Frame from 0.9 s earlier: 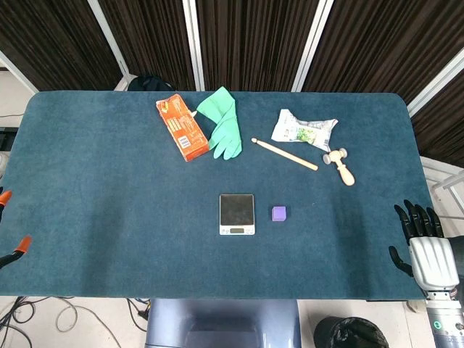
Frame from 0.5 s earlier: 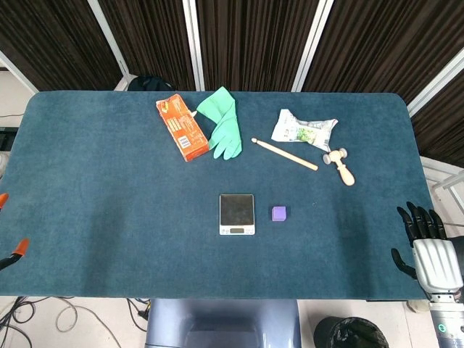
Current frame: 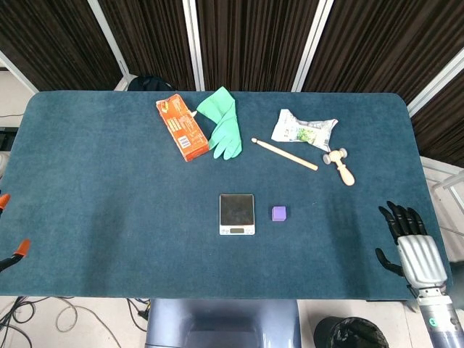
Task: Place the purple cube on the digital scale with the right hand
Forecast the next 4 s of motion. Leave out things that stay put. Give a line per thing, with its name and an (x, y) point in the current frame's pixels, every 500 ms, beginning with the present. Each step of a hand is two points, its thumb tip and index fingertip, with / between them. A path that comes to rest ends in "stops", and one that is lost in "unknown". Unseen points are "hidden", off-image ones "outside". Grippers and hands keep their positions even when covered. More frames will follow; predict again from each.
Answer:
purple cube: (279, 214) (279, 214) (279, 214) (278, 216) (276, 216) (263, 212) (242, 211) (233, 210) (233, 210)
right robot hand: (378, 250)/(381, 208) (337, 226)/(331, 190) (300, 223)/(291, 194) (283, 228)/(276, 204) (278, 226)/(273, 205) (266, 222)/(261, 201) (245, 220)/(240, 199) (241, 225)/(229, 194) (264, 217)/(250, 173)

